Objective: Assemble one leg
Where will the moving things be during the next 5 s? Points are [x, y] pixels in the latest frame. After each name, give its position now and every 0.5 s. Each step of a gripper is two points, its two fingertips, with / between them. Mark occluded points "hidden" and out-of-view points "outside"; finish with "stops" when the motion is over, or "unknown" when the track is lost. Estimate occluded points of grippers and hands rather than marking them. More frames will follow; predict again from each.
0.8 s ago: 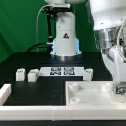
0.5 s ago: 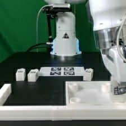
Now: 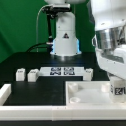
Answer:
robot gripper: [111, 88]/[125, 95] [106, 90]/[125, 93] [107, 91]/[125, 91] [109, 92]/[125, 91] [109, 90]/[123, 91] [109, 89]/[121, 93] [108, 88]/[123, 94] [106, 89]/[125, 93] [105, 91]/[125, 90] [110, 92]/[125, 90] [110, 92]/[125, 90]

